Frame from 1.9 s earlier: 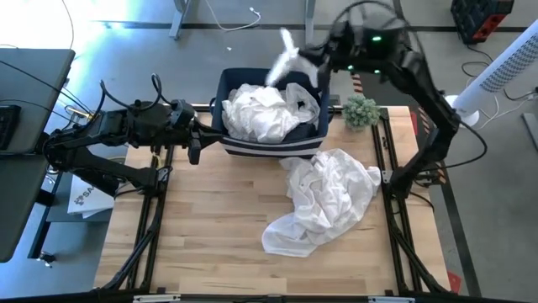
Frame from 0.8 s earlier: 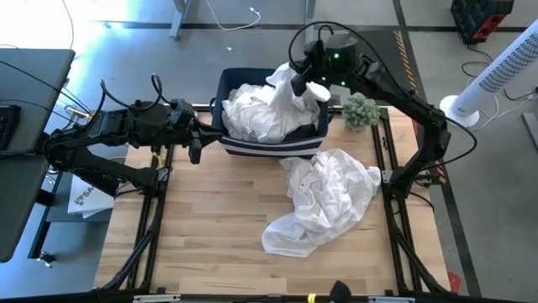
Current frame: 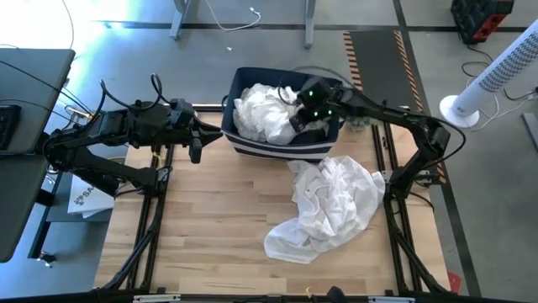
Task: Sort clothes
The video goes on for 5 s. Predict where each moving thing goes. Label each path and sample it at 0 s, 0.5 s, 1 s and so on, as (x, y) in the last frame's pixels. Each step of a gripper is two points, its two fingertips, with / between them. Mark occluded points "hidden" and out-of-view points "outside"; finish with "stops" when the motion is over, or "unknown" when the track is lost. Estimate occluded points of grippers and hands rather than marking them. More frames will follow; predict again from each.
small white cloth: (303, 118) (308, 114) (307, 112) (304, 109) (298, 108) stops
small white cloth: (308, 183) (308, 183) (308, 183) (308, 183) (308, 183) (308, 183) (308, 183) (308, 183) (309, 182) (295, 166) (294, 151)
robot's left gripper: (221, 129)/(223, 133) (225, 134)/(228, 137) (229, 122)/(231, 124) (224, 126)/(225, 127) (212, 126)/(213, 127) (220, 114)/(221, 116) (219, 116)/(220, 117) (222, 124)/(223, 125) (220, 120)/(222, 121) stops
robot's right gripper: (296, 118)/(296, 118) (298, 91)/(303, 88) (323, 122)/(329, 119) (324, 120)/(331, 117) (320, 87)/(327, 85) (313, 136)/(314, 131) (329, 189)/(331, 181) (314, 194)/(314, 185) (321, 191)/(321, 190) (300, 167)/(300, 166) (299, 91)/(299, 91)

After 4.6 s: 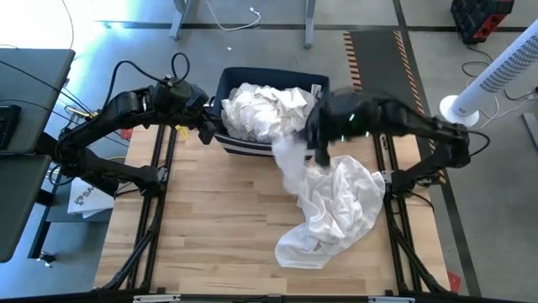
small white cloth: (291, 162) (295, 148) (300, 134) (303, 126) (303, 124) stops
large white shirt: (331, 213) (331, 213) (331, 213) (331, 213) (331, 213) (331, 213) (331, 213) (329, 214) (328, 215) (313, 178) (308, 69)
robot's left gripper: (220, 119)/(221, 120) (220, 118)/(221, 120) (220, 118)/(221, 120) (220, 118)/(221, 120) (219, 117)/(221, 119) (218, 118)/(219, 120) (219, 120)/(220, 121) (219, 119)/(220, 120) (223, 122)/(224, 124) (228, 118)/(229, 120) (235, 112)/(236, 113)
robot's right gripper: (295, 141)/(295, 141) (304, 101)/(304, 101) (316, 116)/(317, 115) (284, 108)/(288, 105) (273, 136)/(277, 132) (275, 106)/(279, 102) (320, 160)/(322, 153) (338, 195)/(348, 188) (326, 202)/(335, 198) (320, 189)/(320, 188) (366, 31)/(366, 31)

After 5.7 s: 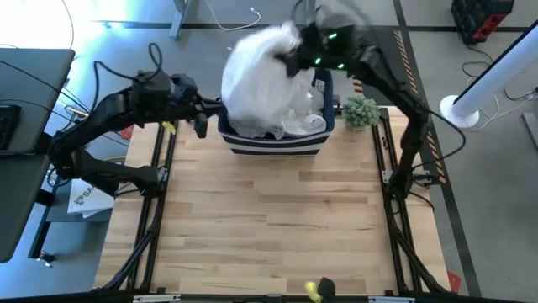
small white cloth: (303, 120) (304, 121) (305, 122) (305, 123) (306, 128) (308, 132) stops
large white shirt: (264, 76) (267, 85) (270, 94) (272, 104) (274, 110) (275, 115) stops
robot's left gripper: (223, 105)/(224, 106) (214, 106)/(215, 108) (213, 109)/(215, 111) (214, 112)/(215, 114) (213, 119)/(214, 121) (212, 111)/(213, 113) (251, 110)/(252, 112) (249, 121)/(250, 122) (237, 106)/(238, 107) (212, 105)/(213, 107) (167, 92)/(167, 93)
robot's right gripper: (277, 52)/(278, 52) (286, 121)/(287, 120) (292, 113)/(299, 109) (272, 75)/(280, 75) (275, 120)/(282, 119) (272, 102)/(278, 98) (274, 96)/(280, 89) (286, 125)/(294, 117) (306, 98)/(314, 87) (360, 131)/(360, 121) (369, 155)/(365, 148)

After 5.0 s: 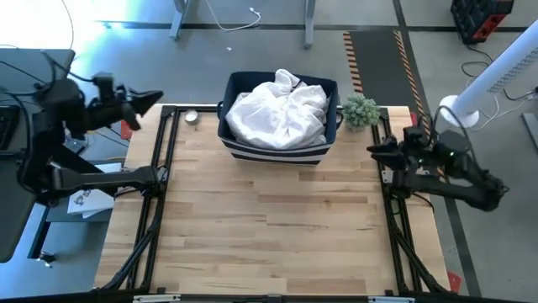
robot's left gripper: (167, 92)/(167, 93) (149, 88)/(149, 89) (151, 93)/(151, 93) (154, 103)/(154, 103) (152, 96)/(152, 96) (151, 94)/(151, 94) (151, 94)/(151, 94) (153, 95)/(153, 95) (174, 115)/(174, 115) (206, 143)/(206, 143) (212, 151)/(213, 152)
robot's right gripper: (369, 155)/(365, 148) (341, 166)/(340, 161) (337, 178)/(338, 173) (342, 186)/(341, 180) (341, 183)/(340, 178) (340, 179)/(340, 170) (339, 178)/(338, 168) (335, 175)/(335, 165) stops

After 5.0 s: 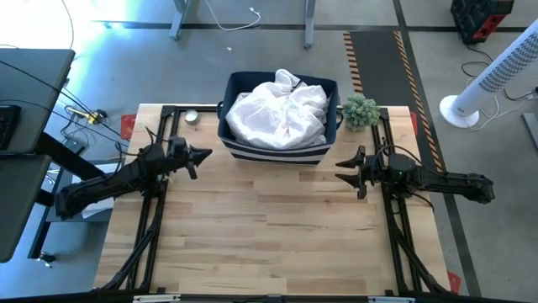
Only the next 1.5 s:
robot's left gripper: (212, 151)/(213, 152) (213, 164)/(213, 166) (213, 176)/(212, 179) (213, 176)/(212, 179)

